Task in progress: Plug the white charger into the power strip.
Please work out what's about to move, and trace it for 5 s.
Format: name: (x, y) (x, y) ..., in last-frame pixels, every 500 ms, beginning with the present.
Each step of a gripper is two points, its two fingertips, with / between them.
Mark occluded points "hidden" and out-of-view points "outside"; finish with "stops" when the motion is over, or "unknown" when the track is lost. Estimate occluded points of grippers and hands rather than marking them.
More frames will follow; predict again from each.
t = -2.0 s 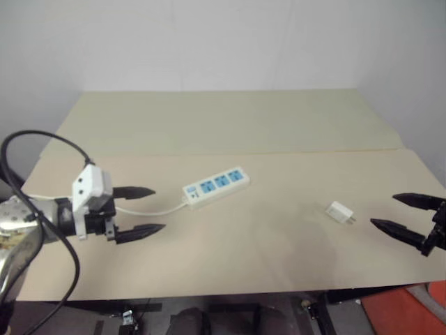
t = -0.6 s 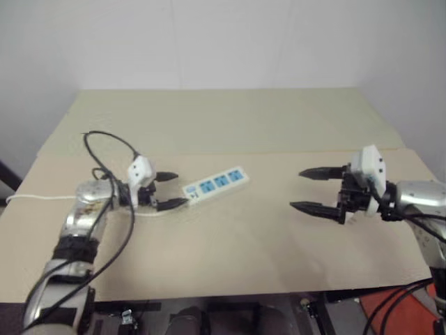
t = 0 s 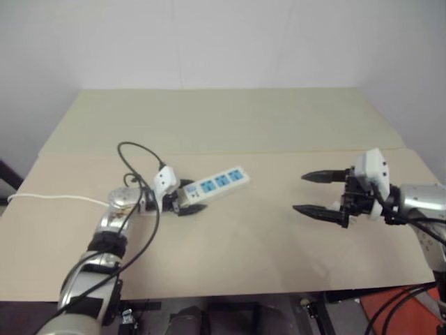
white power strip with blue sockets: (216, 187) (218, 186) (219, 187) (222, 192) (232, 203) (249, 222) (248, 216) (247, 216) (247, 213) stops
left gripper: (196, 181)/(208, 206) (199, 179)/(210, 202) (199, 183)/(210, 206) (201, 187)/(210, 206) (211, 195)/(217, 217) (226, 208)/(228, 232) (226, 204)/(229, 230) (224, 205)/(228, 230) (224, 202)/(229, 227) stops
right gripper: (300, 178)/(292, 207) (306, 174)/(296, 203) (307, 167)/(296, 197) (308, 162)/(297, 191) (318, 164)/(305, 191) (331, 166)/(316, 193) (346, 167)/(330, 189) (362, 165)/(344, 182) (359, 174)/(340, 188) (353, 188)/(334, 200) (342, 194)/(329, 211)

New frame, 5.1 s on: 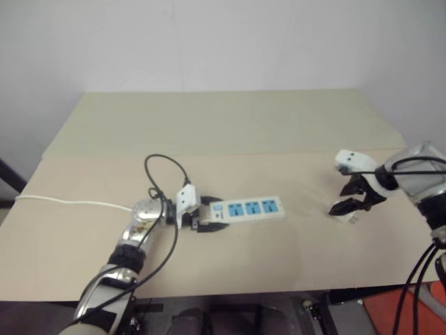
white power strip with blue sockets: (247, 210) (246, 210) (246, 212) (246, 212) (246, 212) (246, 211) (248, 217) (249, 221) stops
white charger: (342, 211) (341, 212) (341, 213) (341, 214) (341, 213) (339, 206) (328, 191) (297, 177) (266, 177) (244, 191) (227, 198)
left gripper: (224, 200)/(230, 225) (223, 201)/(229, 226) (223, 203)/(229, 227) (223, 203)/(228, 227) (223, 202)/(228, 226) (224, 200)/(228, 224) (224, 201)/(226, 228) (226, 207)/(229, 233) (228, 209)/(232, 234) stops
right gripper: (339, 195)/(328, 214) (337, 201)/(326, 218) (333, 203)/(323, 220) (334, 204)/(325, 218) (333, 202)/(325, 215) (331, 194)/(323, 207) (322, 178)/(313, 190) (293, 165)/(284, 176) (263, 165)/(256, 174) (239, 181)/(234, 192) (222, 188)/(219, 202)

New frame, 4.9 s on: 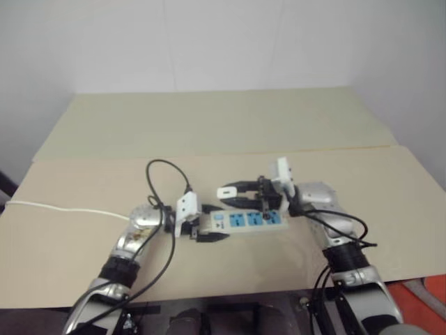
white power strip with blue sockets: (249, 221) (247, 223) (245, 223) (246, 223) (247, 223) (244, 222) stops
white charger: (228, 196) (226, 205) (226, 207) (229, 210) (235, 212) (234, 211) stops
left gripper: (226, 210)/(230, 235) (223, 211)/(228, 237) (221, 211)/(226, 237) (222, 212)/(227, 237) (223, 212)/(228, 237) (220, 212)/(225, 236) stops
right gripper: (222, 186)/(220, 200) (220, 195)/(218, 209) (221, 198)/(219, 211) (224, 201)/(222, 214) (229, 202)/(228, 216) (229, 202)/(227, 216) (224, 201)/(222, 214) (224, 200)/(222, 214) (227, 197)/(226, 220) (229, 195)/(227, 218) (252, 186)/(252, 212)

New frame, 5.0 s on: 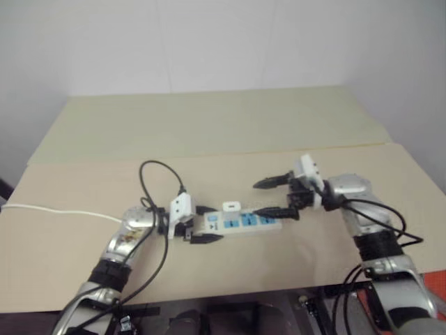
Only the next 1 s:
left gripper: (219, 211)/(224, 237) (218, 209)/(223, 237) (196, 199)/(200, 230)
right gripper: (252, 186)/(252, 212) (269, 184)/(268, 211) (312, 190)/(304, 212)

